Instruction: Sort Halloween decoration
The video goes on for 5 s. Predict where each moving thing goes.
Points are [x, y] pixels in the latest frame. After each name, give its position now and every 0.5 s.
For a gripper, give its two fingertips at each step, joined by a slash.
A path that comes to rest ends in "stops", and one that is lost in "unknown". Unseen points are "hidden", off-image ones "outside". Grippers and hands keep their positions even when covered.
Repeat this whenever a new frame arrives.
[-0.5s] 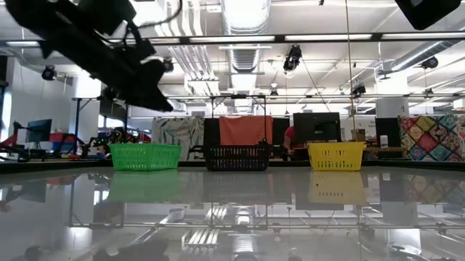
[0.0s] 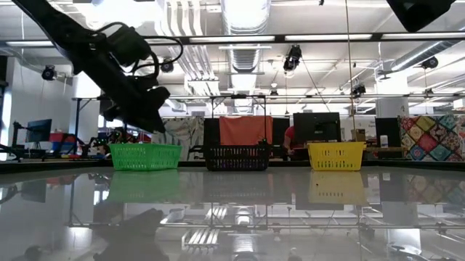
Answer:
robot's left gripper: [156, 132]/[162, 131] [160, 111]/[168, 109] [138, 50]/[134, 46] [114, 39]/[112, 37] [109, 46]/[109, 46] [111, 55]/[111, 55] [115, 74]/[115, 74] [116, 83]/[116, 83] [116, 89]/[116, 89] stops
robot's right gripper: outside outside [305, 18]/[300, 24] [340, 20]/[334, 26] [361, 33]/[356, 38] [366, 55]/[362, 58] [361, 71]/[359, 71] [362, 72]/[359, 76] stops

